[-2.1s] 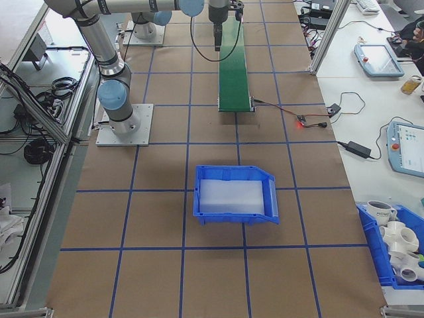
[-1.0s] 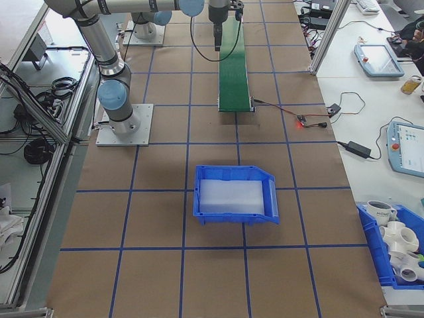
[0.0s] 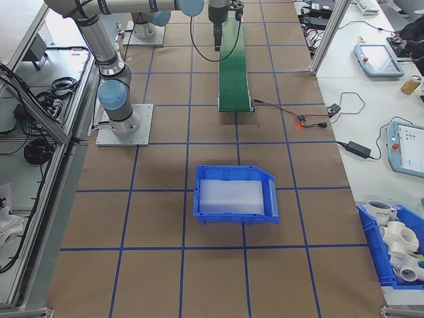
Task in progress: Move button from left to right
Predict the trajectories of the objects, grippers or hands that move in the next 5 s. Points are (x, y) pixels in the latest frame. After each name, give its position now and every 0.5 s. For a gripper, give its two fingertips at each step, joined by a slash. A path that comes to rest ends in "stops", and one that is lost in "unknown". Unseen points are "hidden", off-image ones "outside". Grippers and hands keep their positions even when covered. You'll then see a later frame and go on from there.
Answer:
green push button with white body: hidden hidden hidden hidden hidden (237, 16) (237, 18) (237, 20) (238, 24) (238, 29) (239, 34)
robot's left gripper: outside outside outside outside (239, 8)/(239, 8) (237, 14)/(237, 14) (235, 18)/(235, 18) (237, 15)/(236, 22) (241, 21)/(242, 28) (240, 20)/(241, 27) (236, 12)/(237, 19)

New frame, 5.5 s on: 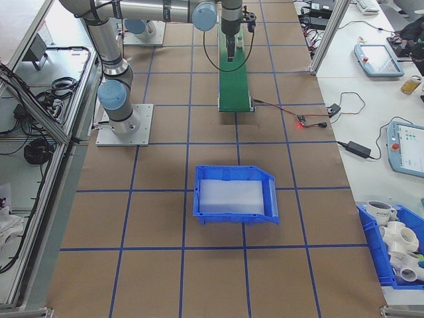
green push button with white body: (239, 40) hidden hidden hidden (242, 66) (242, 72) (243, 78) (246, 83) (251, 86) (256, 109) (251, 142)
robot's left gripper: outside/(222, 1) outside outside outside outside outside outside outside outside outside outside
robot's right gripper: (229, 48)/(230, 61) (240, 62)/(240, 75) (245, 69)/(245, 83) (246, 69)/(246, 83) (246, 63)/(245, 79) (249, 63)/(248, 79) (249, 71)/(248, 84) (243, 87)/(243, 89) (251, 91)/(251, 92) (260, 111)/(260, 111) (248, 148)/(249, 149)

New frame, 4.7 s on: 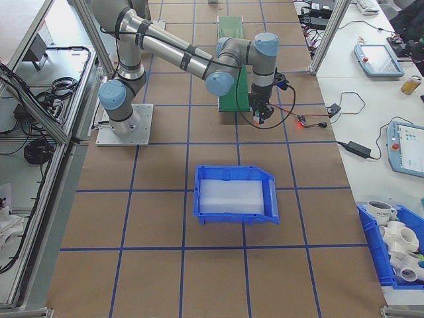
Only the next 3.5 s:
green push button with white body: (258, 117) (247, 154) (236, 190) (235, 193) (235, 196) stops
robot's right gripper: (258, 121)/(258, 122) (241, 161)/(243, 162) (233, 190)/(242, 194) (223, 195)/(244, 201) (224, 191)/(246, 197) (224, 148)/(246, 157) (230, 85)/(248, 94) (226, 42)/(237, 53)

